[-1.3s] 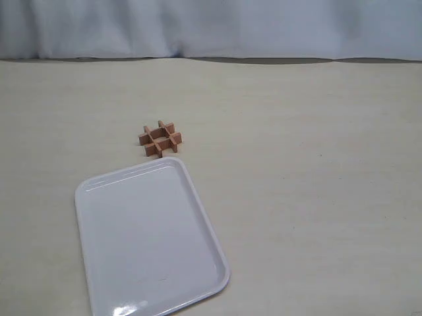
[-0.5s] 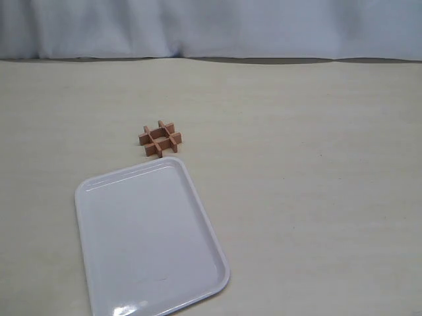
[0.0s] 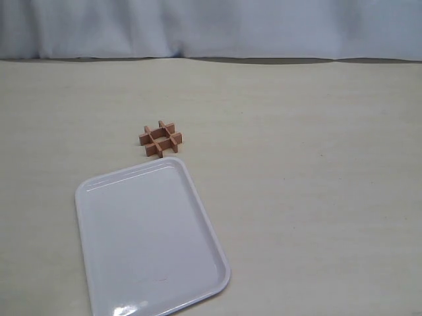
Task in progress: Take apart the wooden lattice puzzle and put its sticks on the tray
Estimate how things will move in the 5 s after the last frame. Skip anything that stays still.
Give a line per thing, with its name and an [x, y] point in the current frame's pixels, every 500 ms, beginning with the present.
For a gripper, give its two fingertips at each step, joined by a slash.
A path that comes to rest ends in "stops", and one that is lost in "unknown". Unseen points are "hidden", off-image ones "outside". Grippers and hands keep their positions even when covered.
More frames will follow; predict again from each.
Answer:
notched wooden stick: [168, 136] [168, 136] [168, 136] [168, 136] [167, 136] [166, 135] [166, 123] [144, 151] [111, 223] hidden [115, 221]
robot's right gripper: outside outside [191, 143]/[193, 142] [163, 144]/[182, 134] [166, 147]/[182, 138] [173, 142]/[176, 141] [172, 140]/[174, 138] [155, 155]/[158, 153] [111, 231]/[120, 225] [79, 207]/[115, 181] [132, 142]/[156, 126]

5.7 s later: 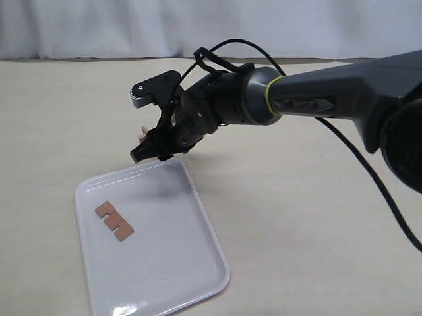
notched wooden stick: [153, 142] [153, 142] [152, 139] [149, 126] [141, 113] [118, 173] [134, 205] [129, 215] stops
robot's right gripper: [155, 152]/[175, 141] [155, 148]/[166, 142] [151, 151]/[170, 142] [158, 151]/[161, 149] [150, 101]/[154, 99] [127, 185]/[131, 182] [137, 217]/[141, 215] [107, 205]/[151, 184] [138, 139]/[178, 125] [148, 142]/[181, 121] [133, 146]/[178, 122]

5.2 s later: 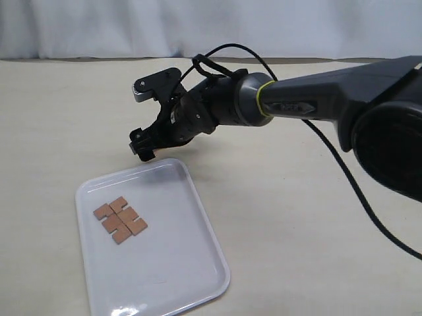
notched wooden stick: [163, 143] [163, 143] hidden hidden hidden hidden [119, 218] stops
robot's right gripper: [139, 150]/[184, 129] [135, 149]/[179, 129] [143, 149]/[176, 133] [137, 127]/[173, 111] [94, 193]/[131, 159] [89, 216]/[128, 182] [84, 220]/[133, 178] [98, 171]/[143, 128] [129, 120]/[177, 95] [128, 133]/[170, 112] [129, 144]/[170, 120]

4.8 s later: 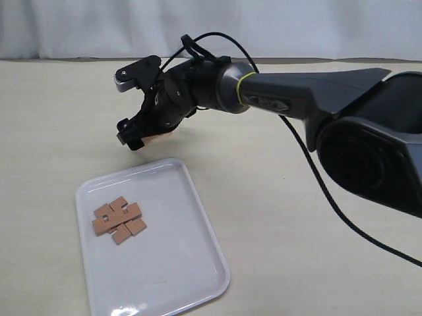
notched wooden stick: [155, 134] hidden hidden hidden hidden [140, 190] stops
robot's right gripper: [128, 141]/[169, 118] [132, 146]/[169, 124] [137, 135]/[169, 117] [132, 195]/[166, 167] [115, 203]/[154, 179] [106, 196]/[158, 165] [201, 224]/[204, 221] [398, 143]/[402, 143] outside outside outside

